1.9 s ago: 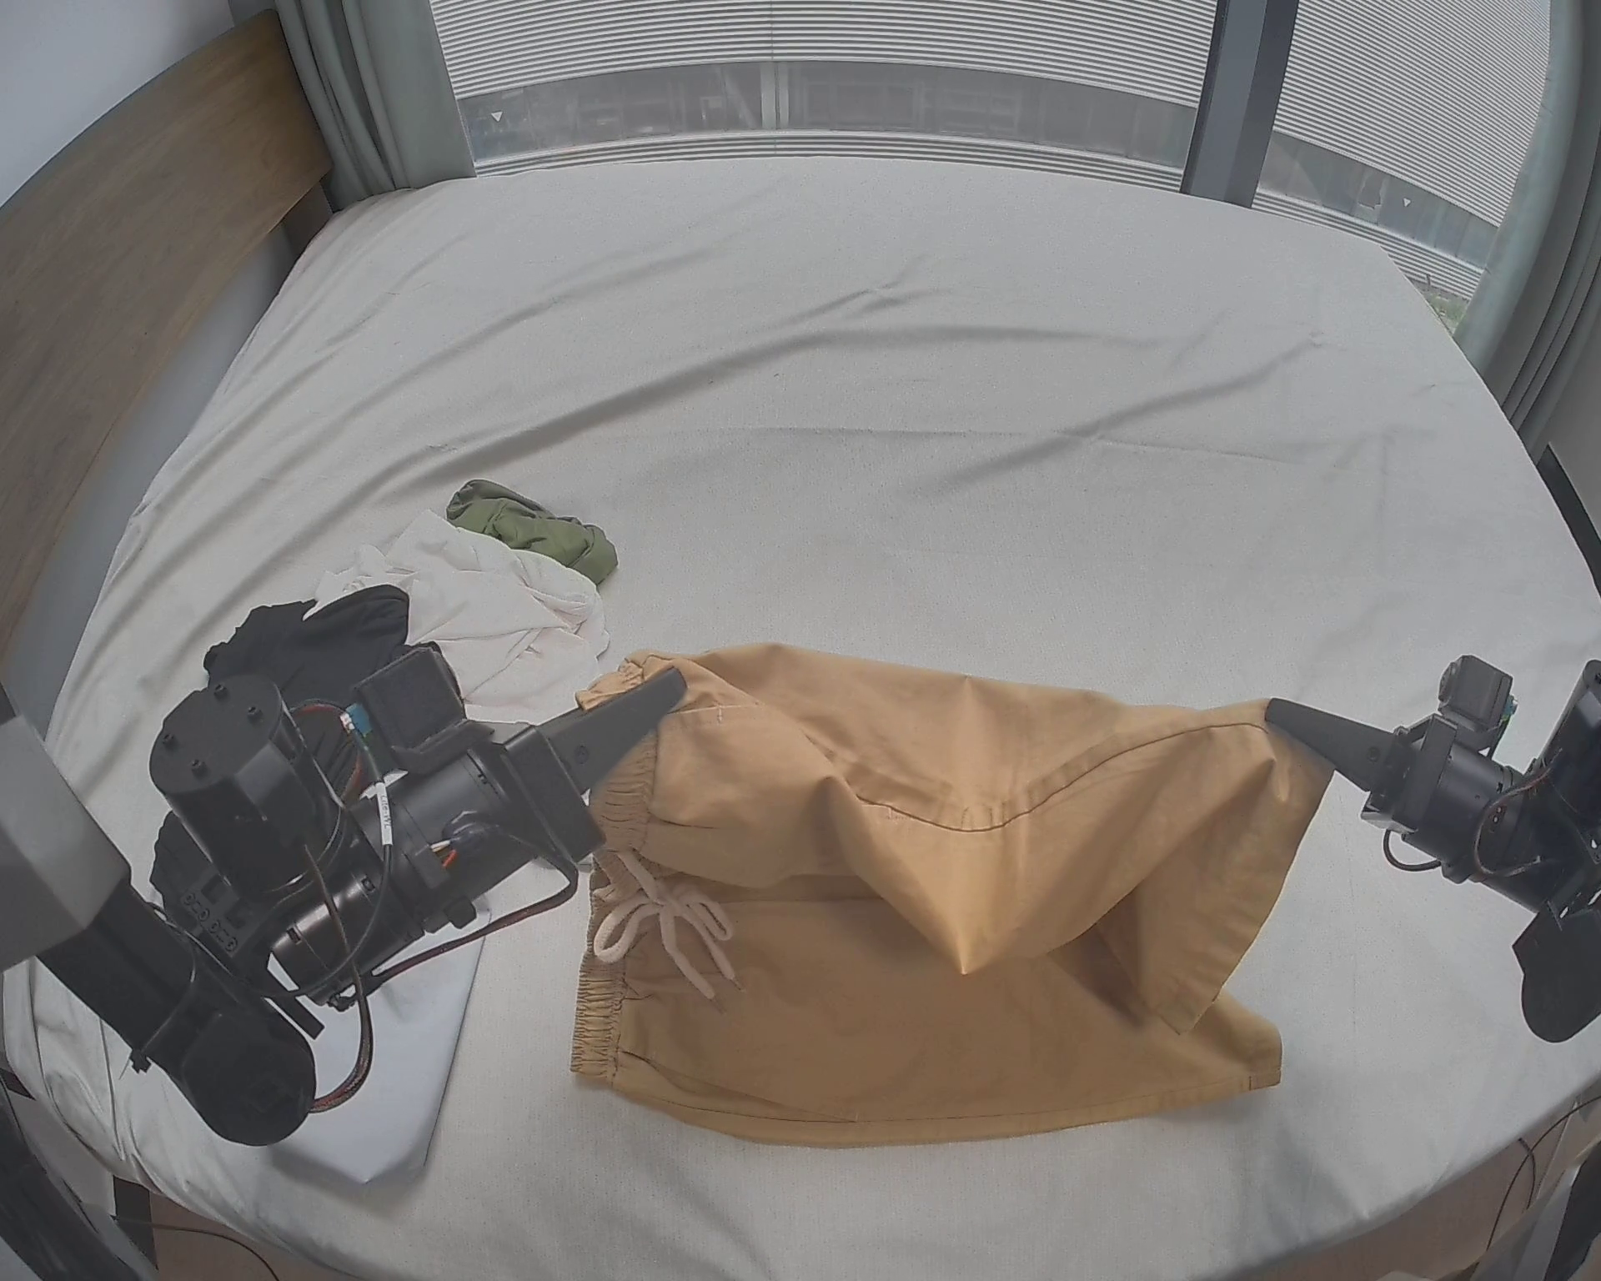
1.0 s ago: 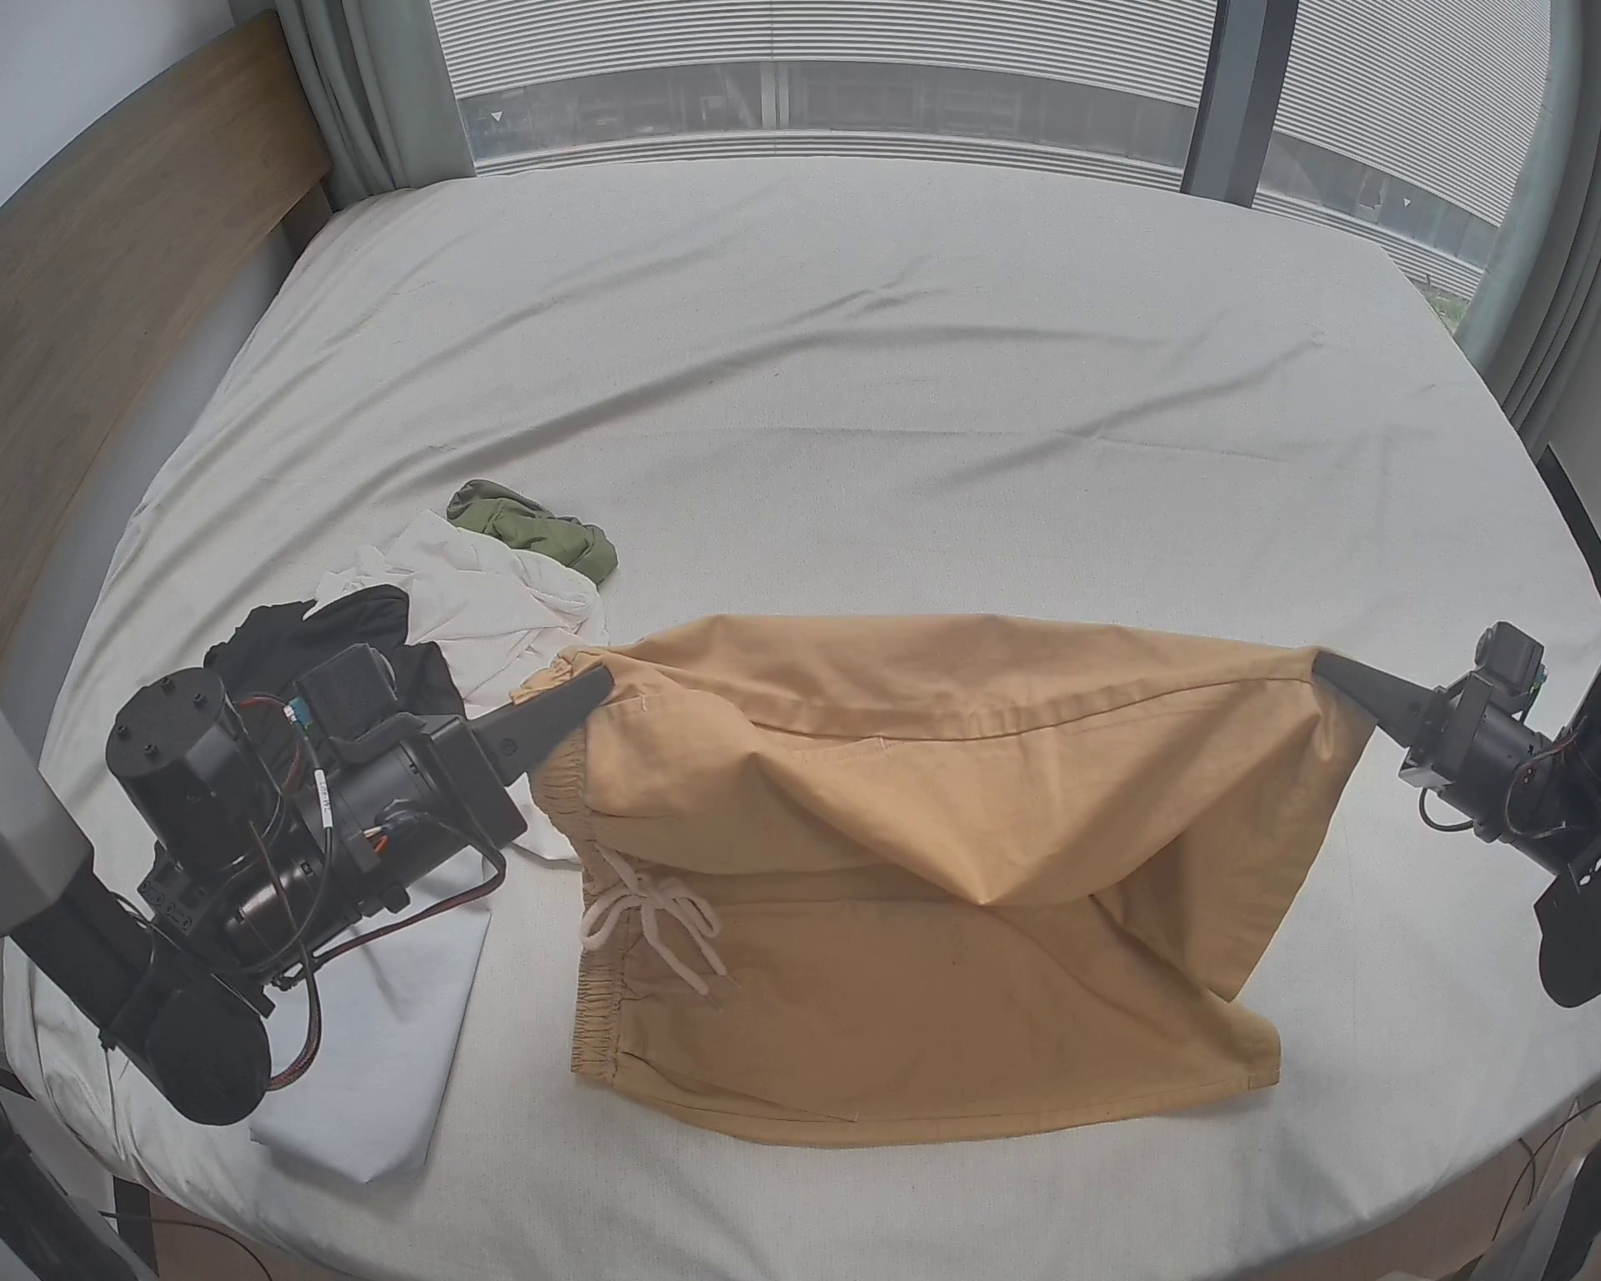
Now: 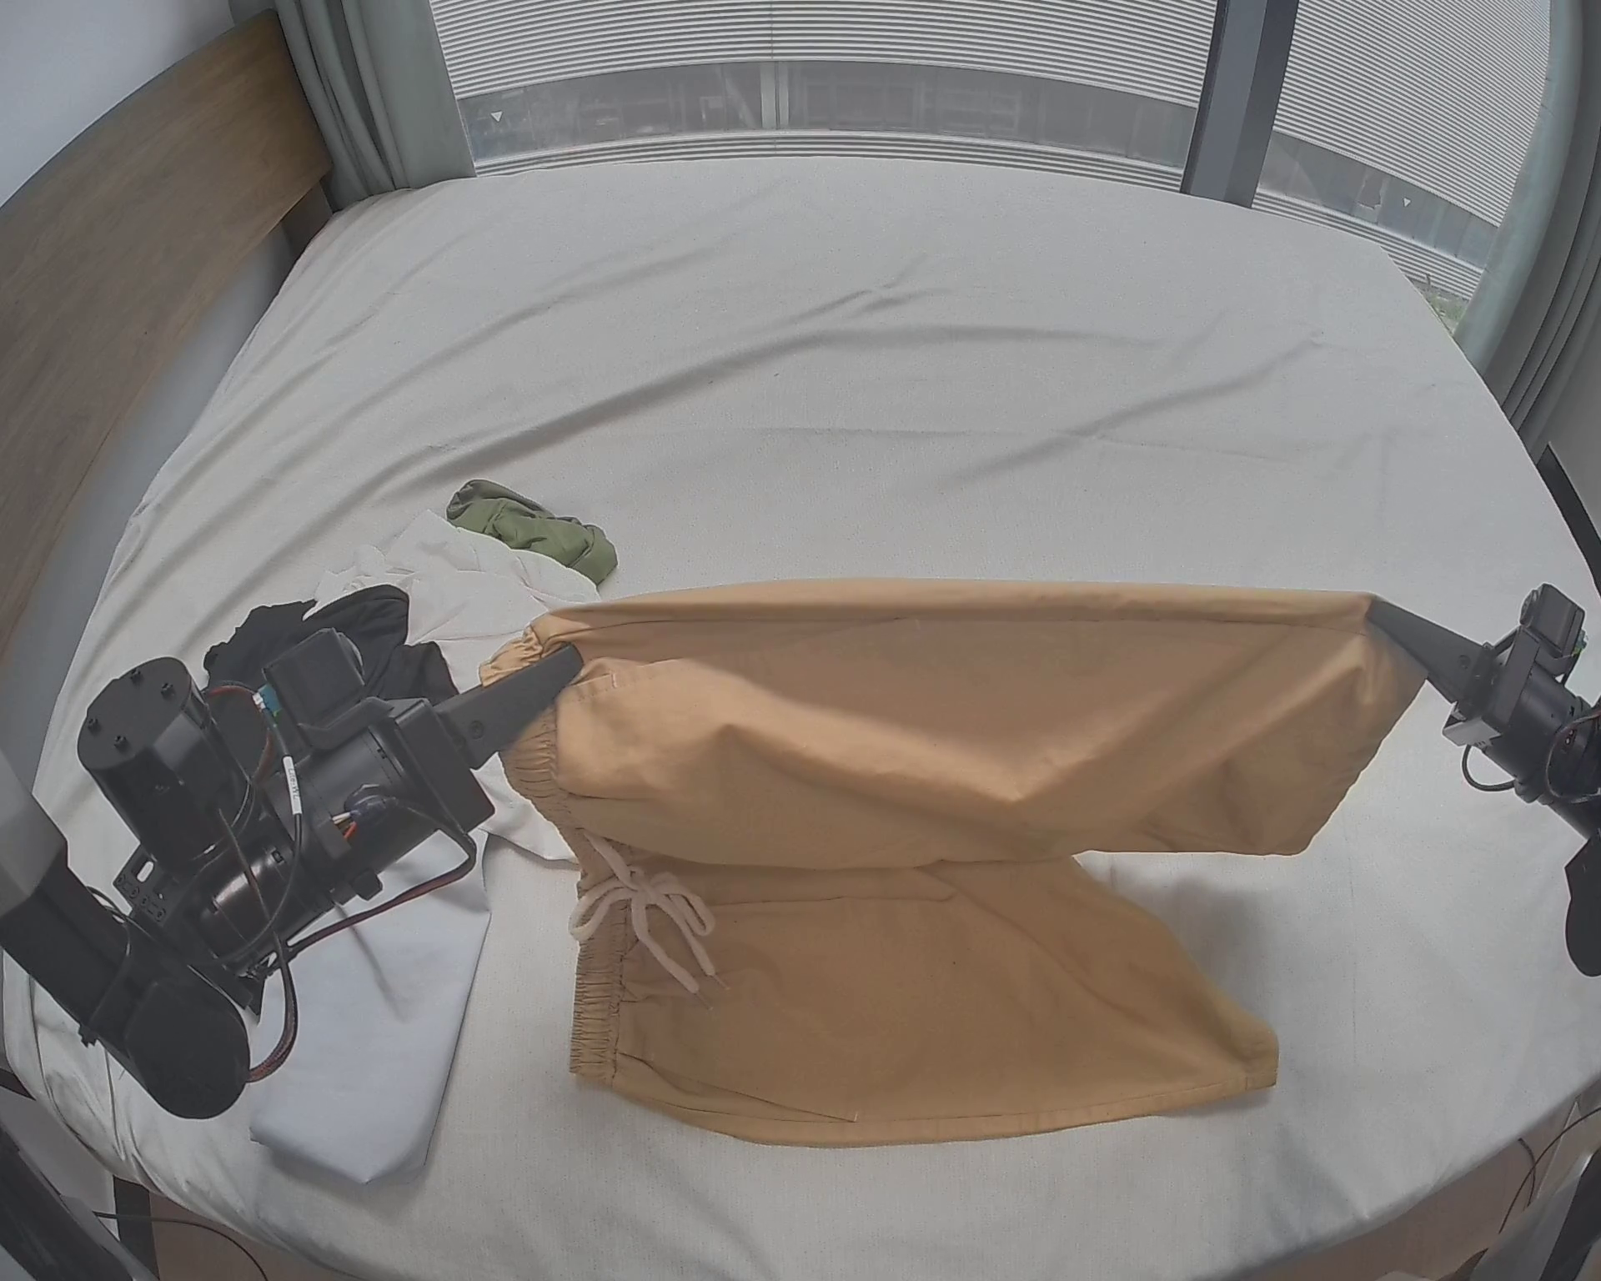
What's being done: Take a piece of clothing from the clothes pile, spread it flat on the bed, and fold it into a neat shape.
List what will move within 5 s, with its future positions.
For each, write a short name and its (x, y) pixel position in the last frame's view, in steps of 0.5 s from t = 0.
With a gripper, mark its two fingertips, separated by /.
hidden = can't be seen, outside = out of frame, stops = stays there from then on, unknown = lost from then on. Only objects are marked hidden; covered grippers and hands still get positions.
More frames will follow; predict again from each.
tan drawstring shorts: (923, 828) (923, 828) (921, 823) (919, 818) (917, 809) (916, 802) (916, 801) (918, 801) (914, 807) (896, 845) (896, 851)
robot's left gripper: (562, 654)/(566, 653) (552, 651)/(557, 650) (554, 640)/(558, 639) (557, 633)/(561, 632) (573, 605)/(578, 604) (591, 595)/(597, 593) (595, 571)/(599, 569) (612, 555)/(616, 553) (609, 548)/(628, 540) (590, 600)/(658, 562) (532, 684)/(602, 647)
robot's right gripper: (1378, 602)/(1377, 604) (1384, 598)/(1383, 600) (1374, 602)/(1373, 604) (1351, 587)/(1350, 588) (1332, 556)/(1331, 558) (1305, 521)/(1304, 523) (1266, 519)/(1266, 521) (1240, 501)/(1239, 503) (1242, 485)/(1237, 510) (1247, 537)/(1247, 574) (1265, 623)/(1268, 655)

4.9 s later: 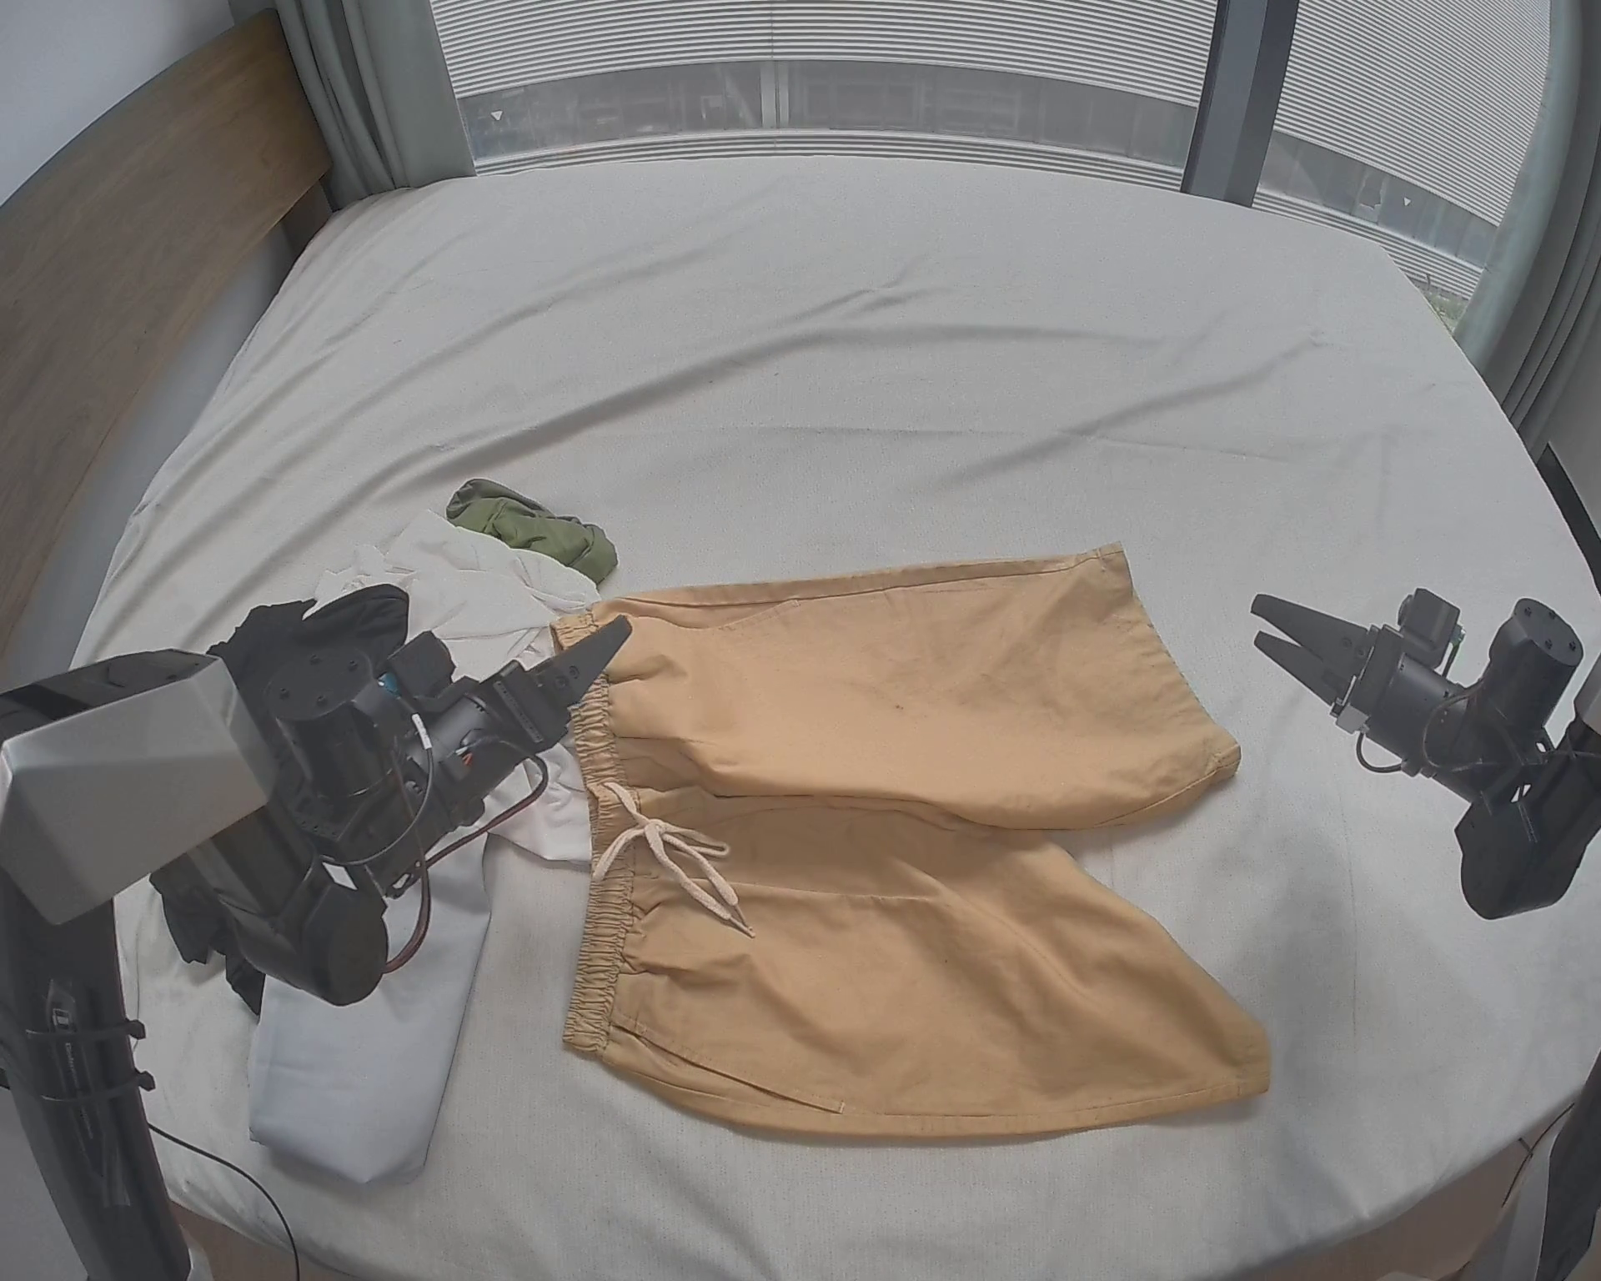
robot's left gripper: (545, 668)/(615, 631) (489, 755)/(549, 730) (445, 738)/(503, 711) (463, 766)/(530, 756) (477, 775)/(545, 767) stops
robot's right gripper: (1262, 606)/(1265, 639) (1271, 686)/(1276, 709) (1270, 690)/(1277, 712) (1239, 747)/(1255, 760) (1187, 865)/(1213, 867) (1167, 987)/(1202, 970) (1130, 1036)/(1163, 1013) (1129, 953)/(1150, 939) (1123, 932)/(1135, 920) (1045, 983)/(1065, 957) (943, 1026)/(986, 996)

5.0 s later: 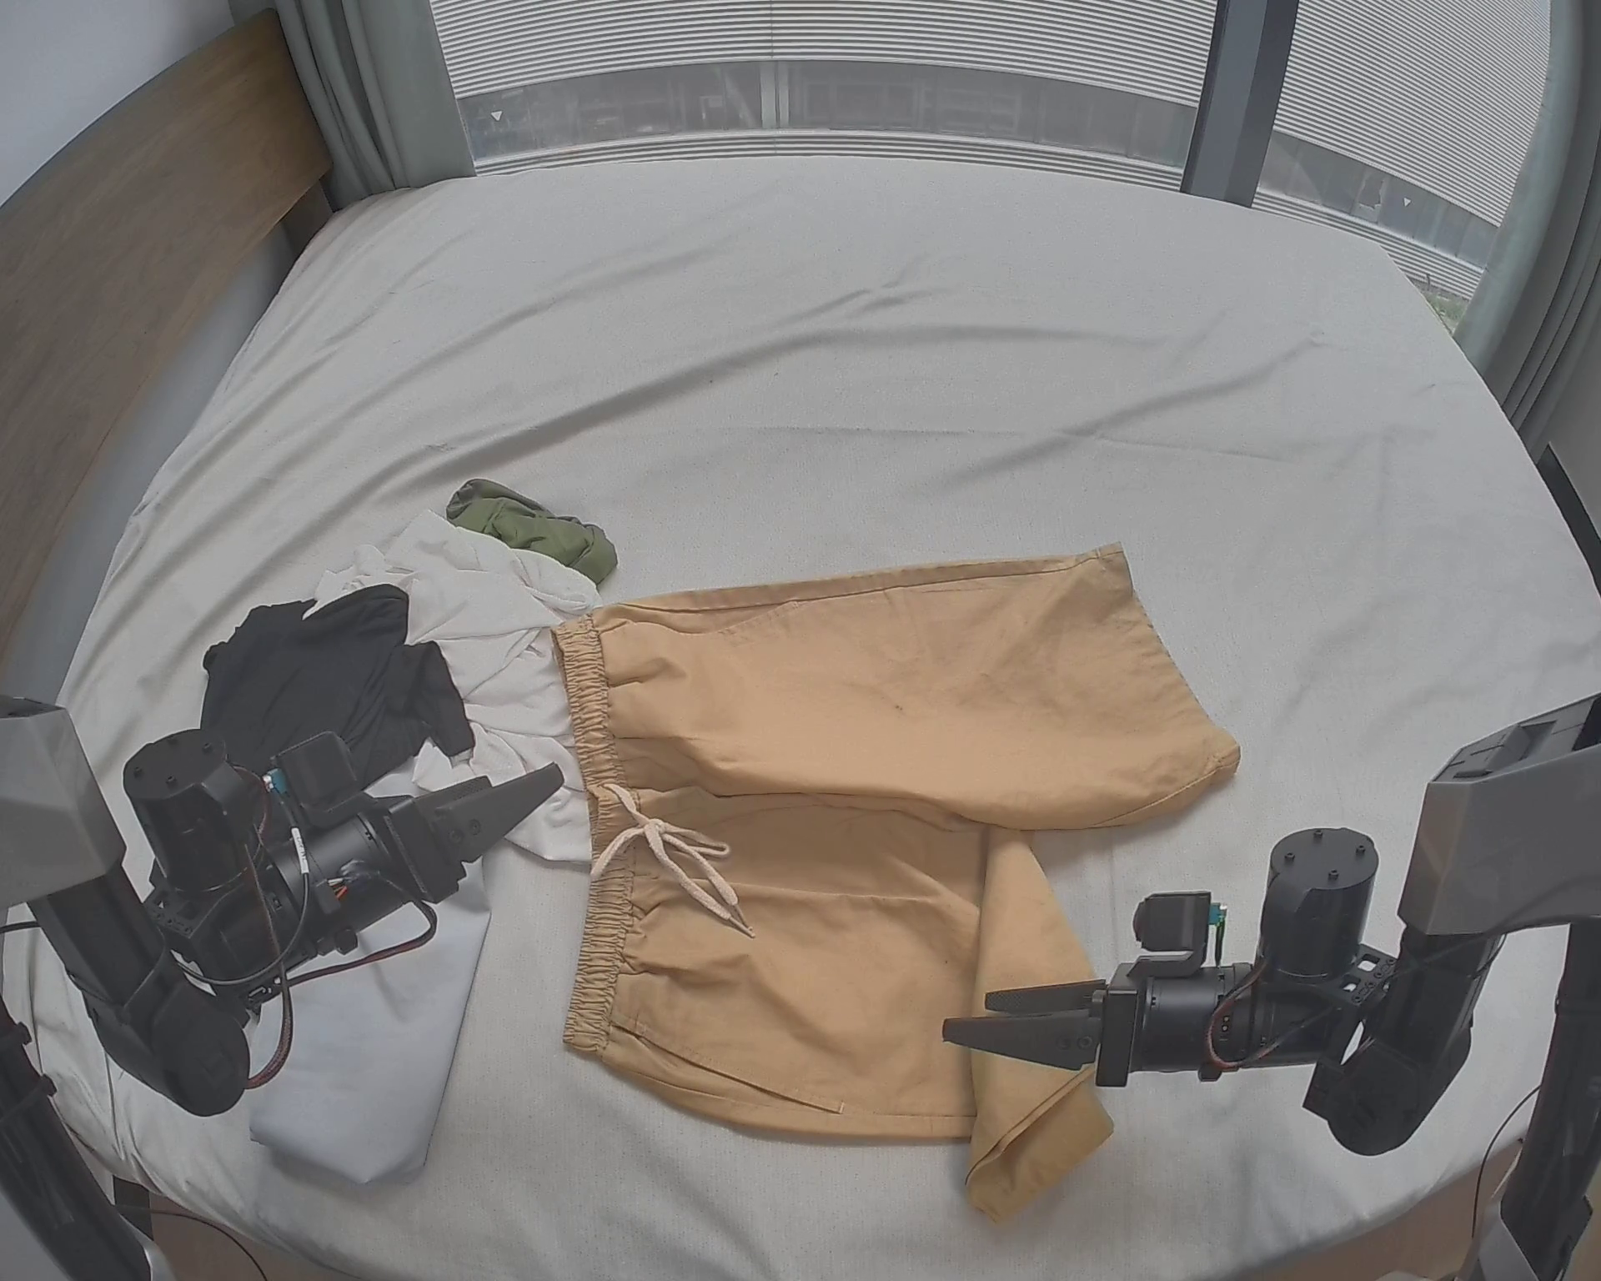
robot's right gripper: (943, 1026)/(986, 996) (983, 965)/(1035, 946) (1095, 923)/(1145, 943) (1108, 983)/(1156, 1028) (1093, 985)/(1138, 1039) (1067, 962)/(1108, 1025) (1084, 907)/(1116, 980) (1109, 941)/(1110, 945) (1123, 969)/(1133, 987) (1088, 988)/(1132, 1049) (1098, 993)/(1102, 999)

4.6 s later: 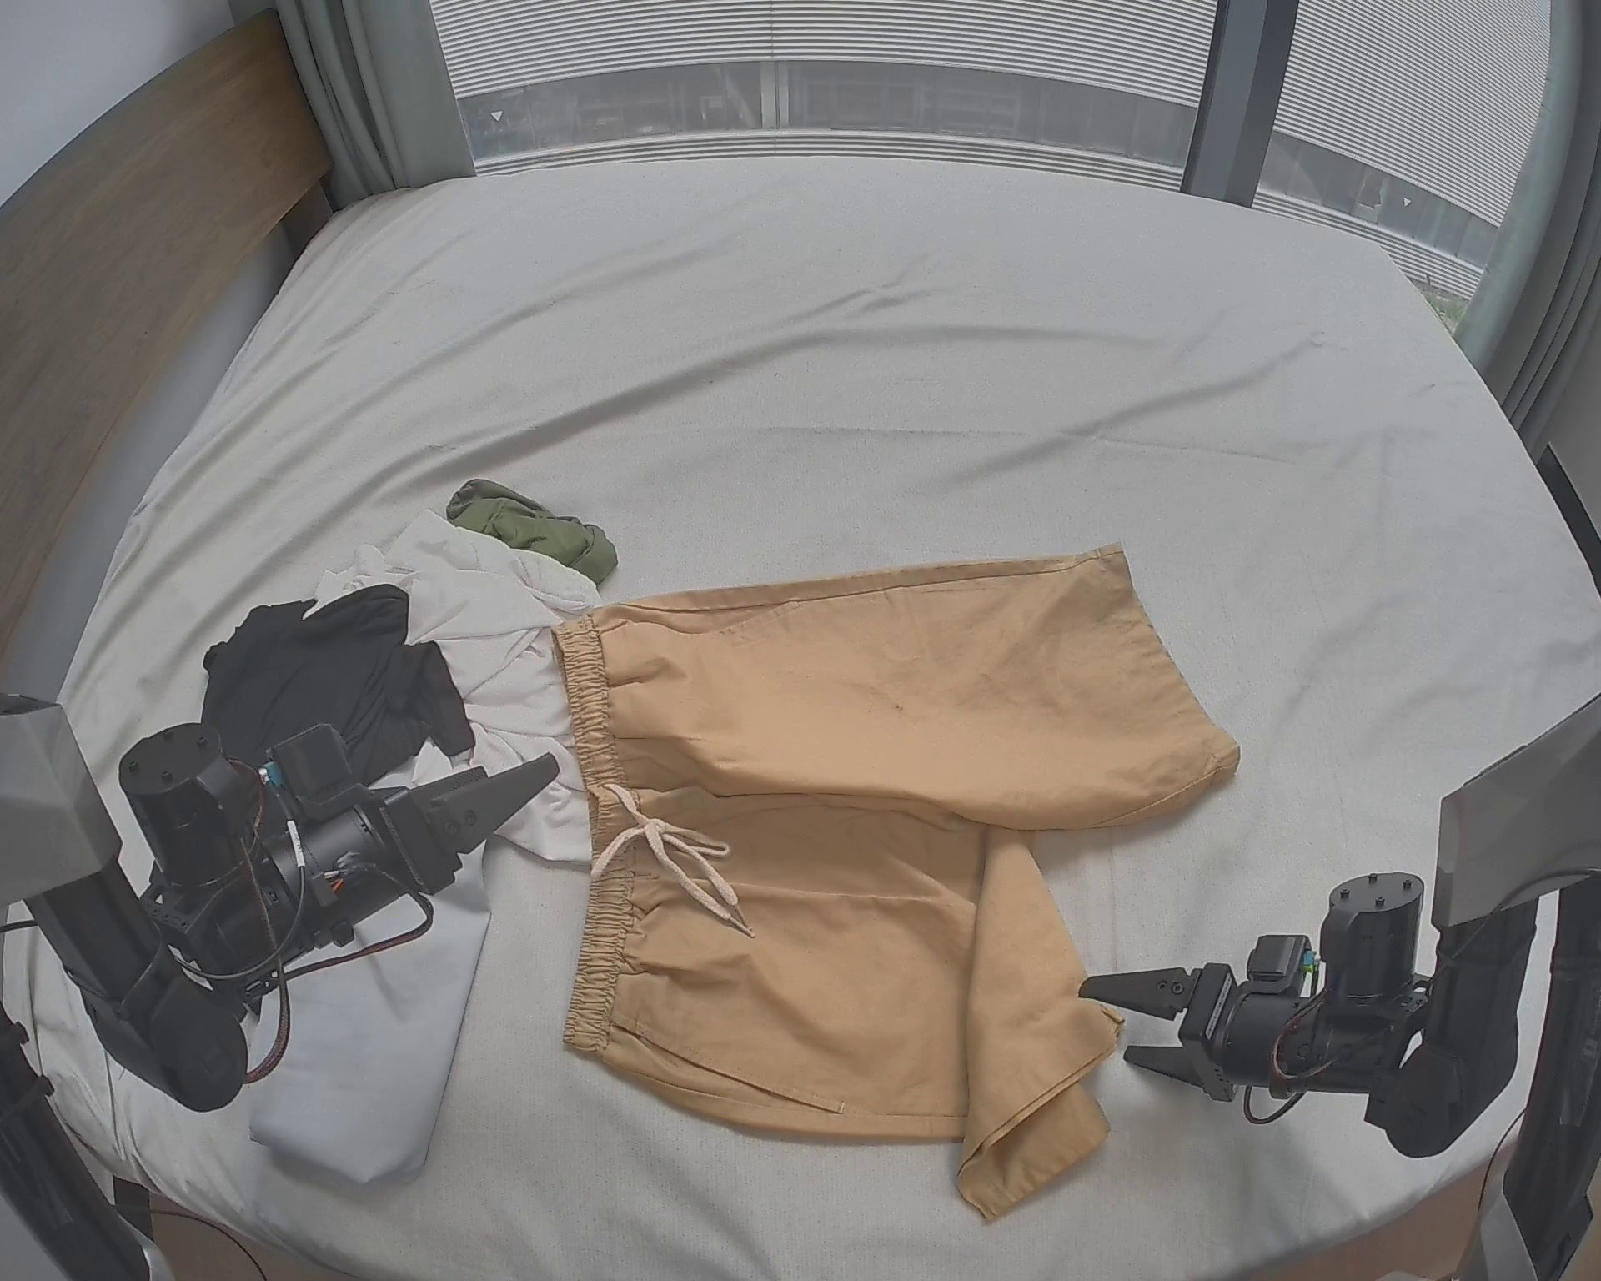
tan drawstring shorts: (870, 843) (879, 845) (887, 847) (896, 849) (907, 851) stops
robot's left gripper: (481, 771)/(549, 764) (480, 769)/(548, 763) (484, 771)/(552, 765) (487, 773)/(554, 767) (489, 775)/(556, 770) (492, 782)/(560, 777) (492, 835)/(562, 834) (499, 970)/(571, 982) (525, 1032)/(600, 1051) (545, 1045)/(620, 1061) (566, 1034)/(642, 1049)
robot's right gripper: (1086, 982)/(1130, 1043) (1098, 993)/(1101, 997) (1159, 931)/(1160, 936) (1220, 825)/(1222, 829) (1234, 791)/(1236, 796) (1240, 782)/(1242, 787) (1286, 697)/(1315, 765) (1280, 678)/(1312, 735) (1279, 682)/(1310, 739) stops

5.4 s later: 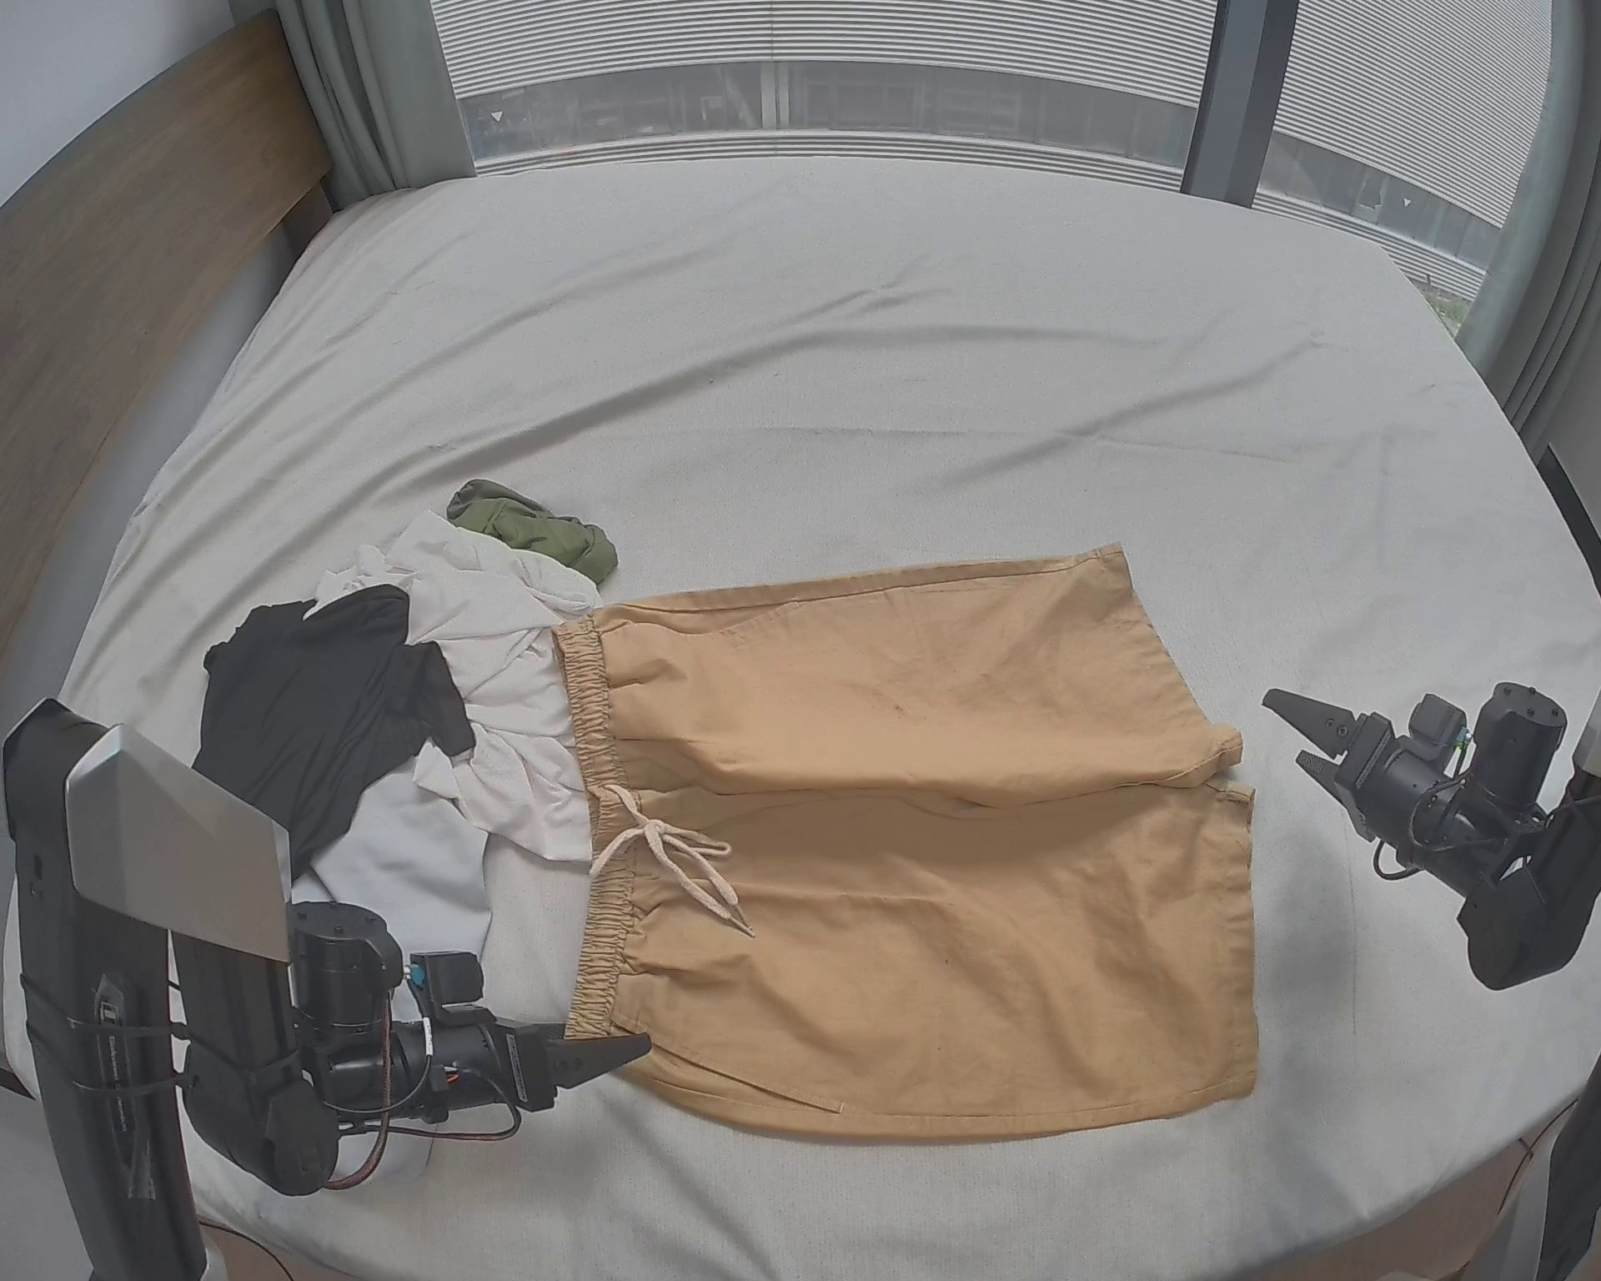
tan drawstring shorts: (910, 853) (910, 853) (910, 853) (910, 853) (910, 853) (910, 853) (910, 853) (913, 872) (915, 892) (918, 913) (918, 928)
robot's left gripper: (584, 1027)/(641, 1039) (609, 1028)/(615, 1030) (611, 1029)/(617, 1031) (613, 1031)/(619, 1032) (614, 1031)/(620, 1032) (614, 1029)/(620, 1031) (612, 1033)/(618, 1034) (587, 1088)/(593, 1090) (586, 1102)/(592, 1104) (580, 1149)/(586, 1150) (579, 1159)/(585, 1161)
robot's right gripper: (1273, 693)/(1305, 750) (1247, 768)/(1290, 805) (1209, 981)/(1276, 962) (1198, 1047)/(1266, 1026) (1178, 1078)/(1242, 1052) (1189, 1076)/(1235, 1058) (1213, 1072)/(1216, 1071) (1208, 1100)/(1211, 1099) (1211, 1138)/(1215, 1137) (1219, 1153)/(1222, 1152) (1226, 1155)/(1229, 1154)

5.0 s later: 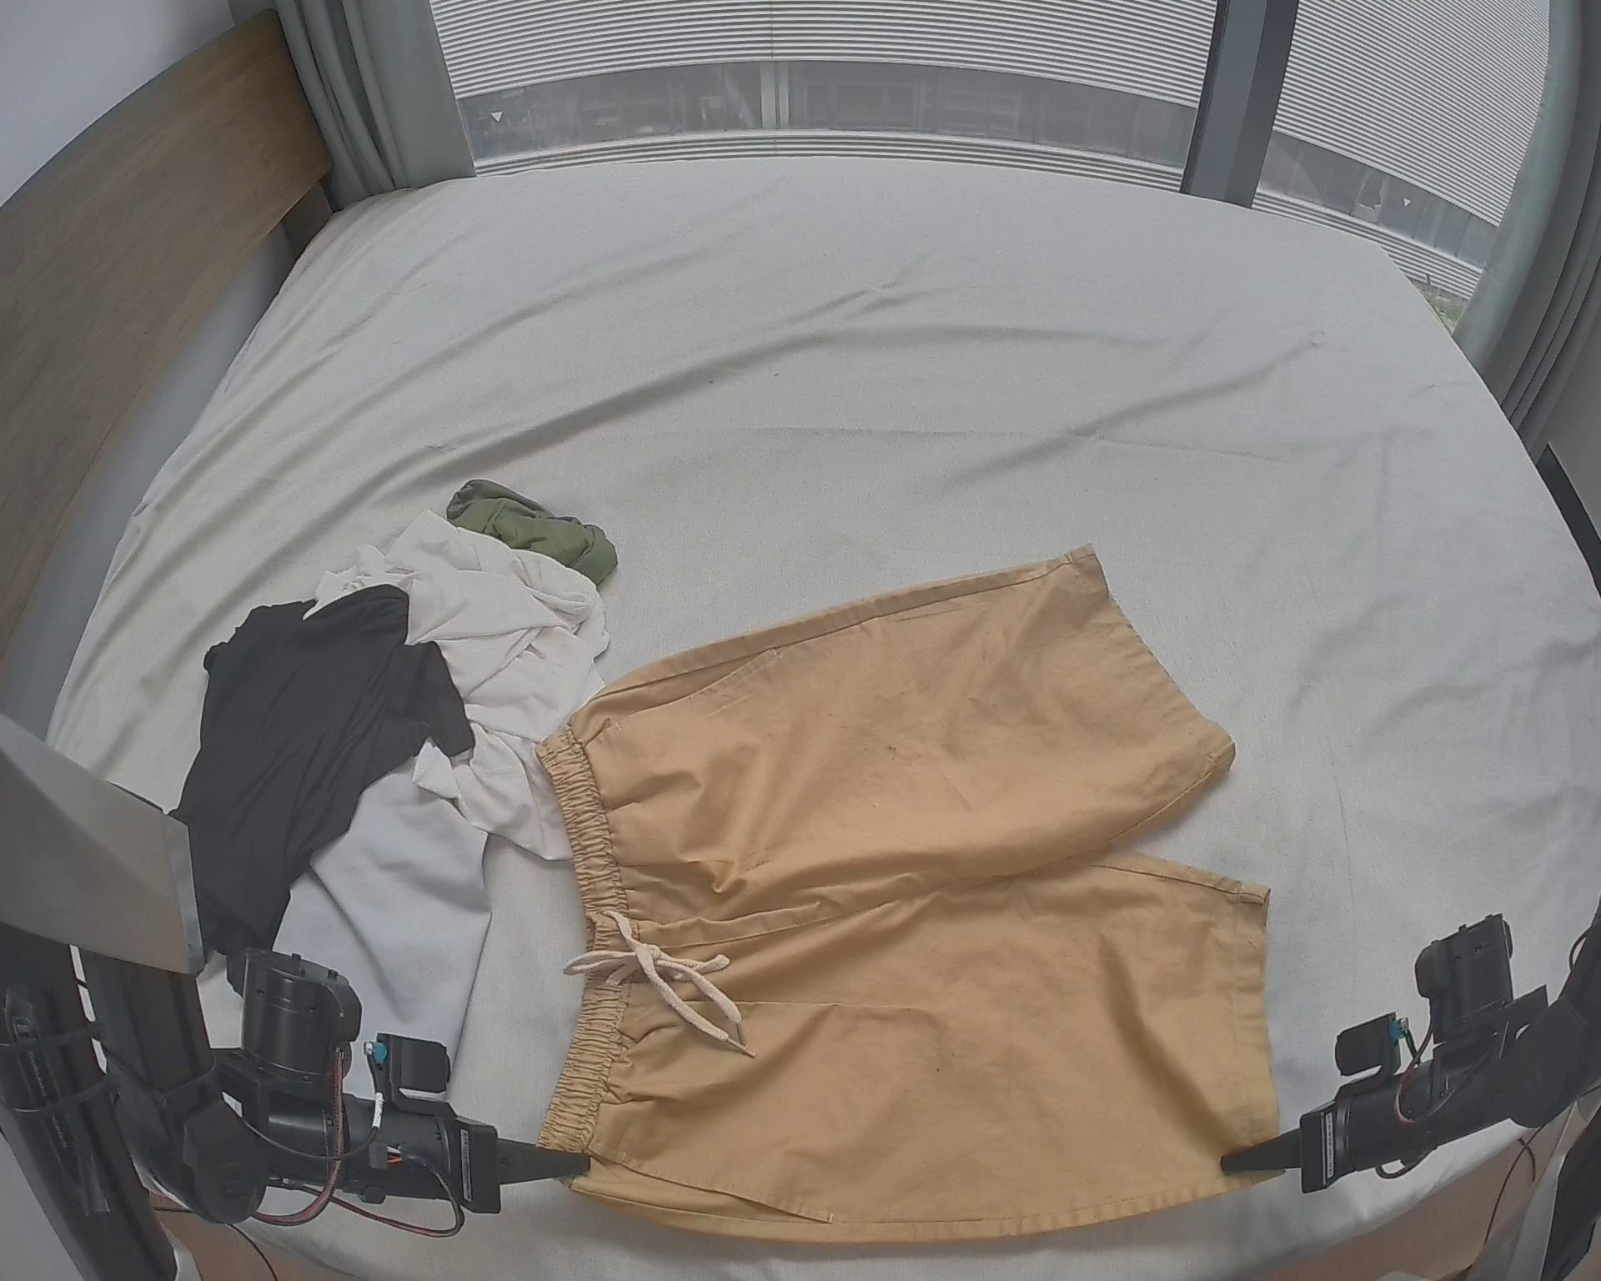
tan drawstring shorts: (918, 928) (910, 913) (905, 869) (914, 821) (921, 792) (920, 780) (919, 770) (918, 760) stops
robot's left gripper: (579, 1159)/(585, 1161) (574, 1095)/(580, 1097) (577, 992)/(582, 993) (573, 924)/(578, 924) (571, 885)/(575, 884) (576, 863)/(580, 862) (575, 842)/(580, 841) (567, 828)/(572, 826) (564, 817)/(569, 815) (564, 803)/(569, 801) (567, 793)/(572, 790)
robot's right gripper: (1226, 1155)/(1229, 1154) (1226, 1066)/(1229, 1064) (1225, 931)/(1227, 930) (1234, 823)/(1236, 823) (1237, 764)/(1239, 764) (1229, 676)/(1231, 677) (1200, 611)/(1202, 613) (1183, 579)/(1185, 581) (1161, 553)/(1163, 555) (1149, 564)/(1151, 566) (1142, 561)/(1144, 562)

